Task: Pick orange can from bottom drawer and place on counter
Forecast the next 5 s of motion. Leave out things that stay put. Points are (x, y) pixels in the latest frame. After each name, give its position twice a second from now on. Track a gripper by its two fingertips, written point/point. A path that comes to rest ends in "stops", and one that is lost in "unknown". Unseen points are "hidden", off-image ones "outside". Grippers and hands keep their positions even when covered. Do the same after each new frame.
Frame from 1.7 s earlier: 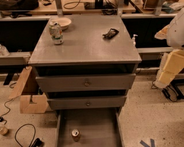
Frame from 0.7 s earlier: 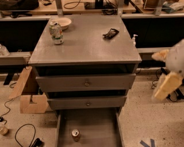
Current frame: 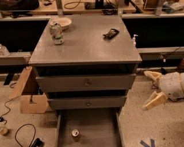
robot gripper with yellow fingers: (145, 73)/(143, 109) (142, 75)/(143, 112) (136, 81)/(136, 118) (125, 90)/(125, 126) (109, 100)/(110, 135) (106, 102)/(107, 136) (103, 105)/(103, 138) (92, 109)/(93, 140) (83, 116)/(84, 145) (80, 118)/(80, 146) (78, 120)/(78, 146)

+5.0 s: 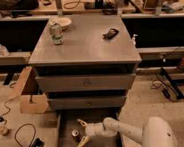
orange can: (76, 135) (76, 135) (76, 135) (76, 135) (76, 135) (78, 132) (83, 130) (90, 127) (98, 110) (106, 88) (109, 81)
robot gripper with yellow fingers: (78, 120)/(78, 146) (76, 121)/(76, 146) (76, 121)/(76, 146) (76, 122)/(75, 146) (74, 127)/(73, 140) (76, 124)/(75, 135) (81, 122)/(80, 133) (88, 118)/(87, 130) (96, 100)/(94, 111) (104, 77)/(101, 88) (108, 70)/(104, 81)

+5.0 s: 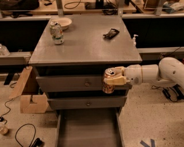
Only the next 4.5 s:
orange can: (109, 81) (111, 71) (111, 56) (110, 42) (109, 41) (107, 43) (107, 43) (105, 43) stops
robot gripper with yellow fingers: (108, 70)/(104, 81) (110, 59)/(106, 70) (111, 45)/(106, 55) (110, 31)/(104, 39) (109, 30)/(103, 39) (107, 32)/(102, 41) (107, 32)/(101, 41) (107, 31)/(100, 43) (111, 29)/(99, 48) (114, 25)/(101, 45)

